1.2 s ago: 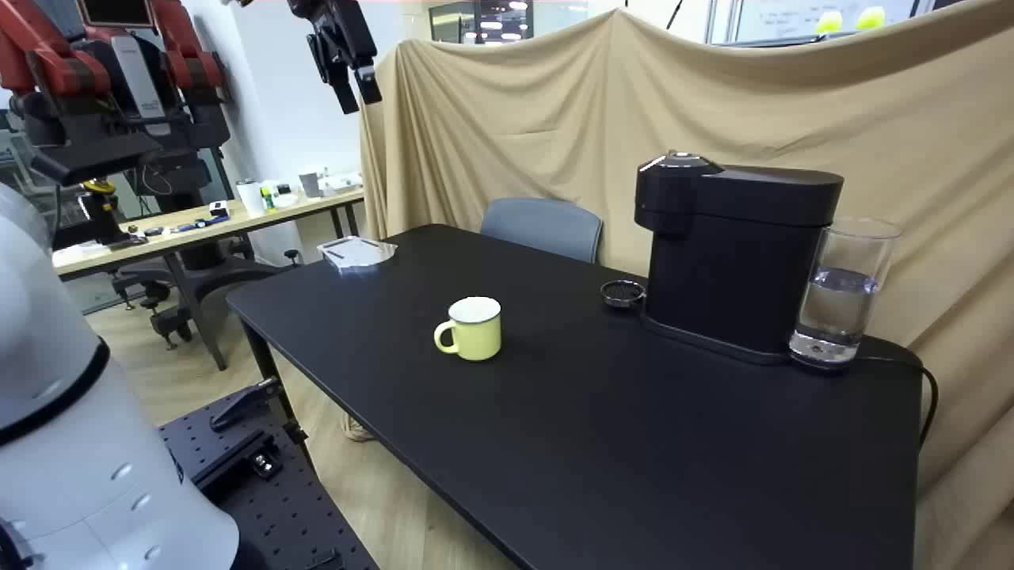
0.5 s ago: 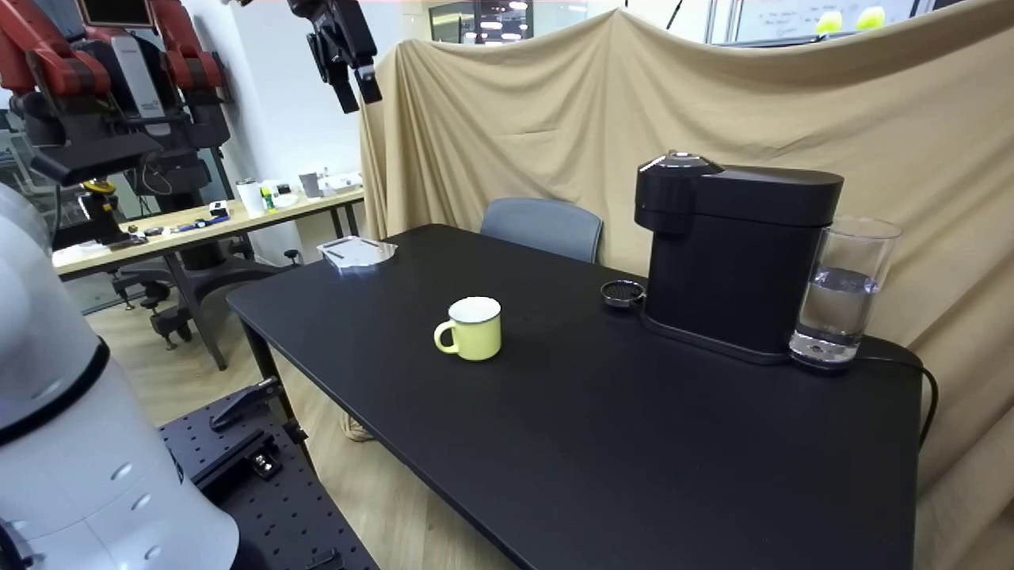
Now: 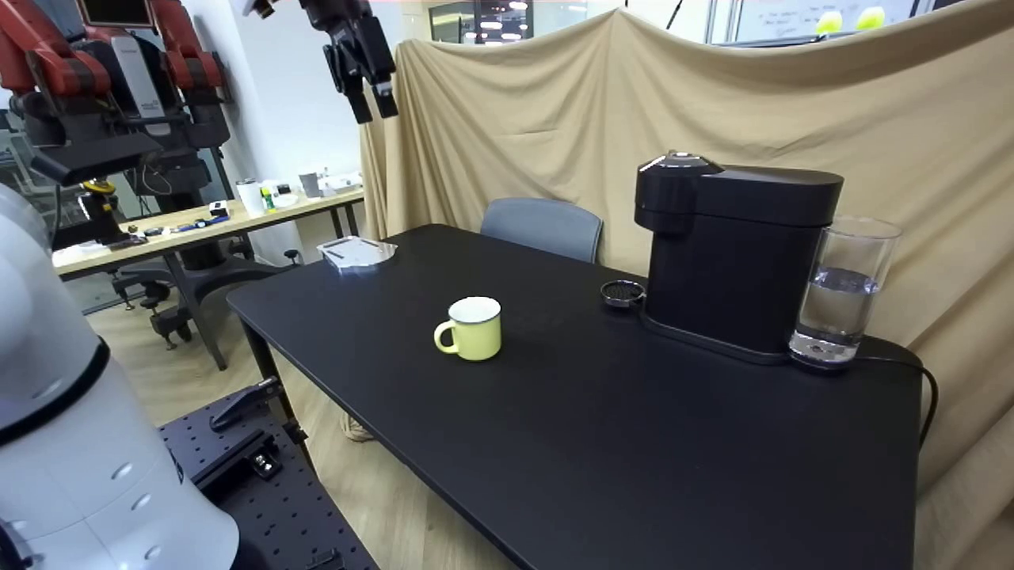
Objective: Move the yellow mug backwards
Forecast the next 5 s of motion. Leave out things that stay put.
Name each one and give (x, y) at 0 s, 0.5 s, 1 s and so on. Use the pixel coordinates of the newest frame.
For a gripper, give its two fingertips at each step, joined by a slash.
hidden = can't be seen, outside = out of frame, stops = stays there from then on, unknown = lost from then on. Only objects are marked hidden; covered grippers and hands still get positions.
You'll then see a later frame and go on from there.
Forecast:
yellow mug: (471, 328) (471, 328) (471, 328) (471, 328) (471, 328) (471, 328) (471, 328) (474, 327) (489, 320) (514, 303) (521, 309)
gripper: (391, 116)/(368, 121) (455, 171)/(425, 165) (467, 231)/(443, 219) (466, 233)/(440, 222) (469, 281)/(440, 268) (479, 314)/(450, 300) (477, 318)/(457, 308) (472, 313)/(467, 310) (473, 310)/(470, 309) (505, 284)/(501, 282) (522, 277)/(518, 276)

